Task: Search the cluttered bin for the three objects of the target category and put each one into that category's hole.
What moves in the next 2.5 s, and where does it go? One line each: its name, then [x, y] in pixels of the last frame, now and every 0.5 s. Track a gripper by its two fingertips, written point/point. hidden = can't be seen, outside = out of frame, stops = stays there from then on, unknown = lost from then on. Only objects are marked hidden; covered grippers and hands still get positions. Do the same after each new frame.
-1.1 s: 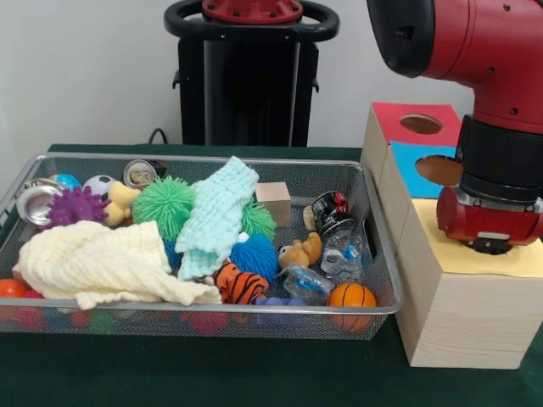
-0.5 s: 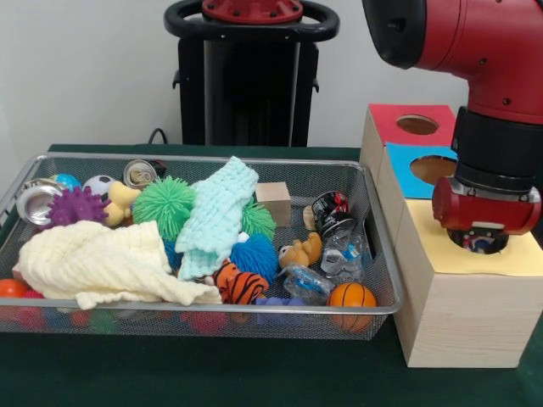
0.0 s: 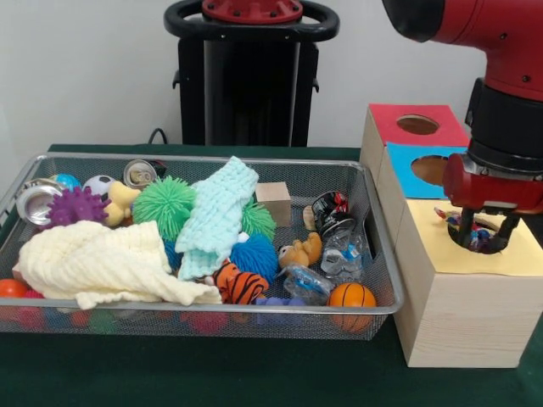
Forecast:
gripper: [480, 261]/[462, 259] [477, 257]/[477, 257] stops

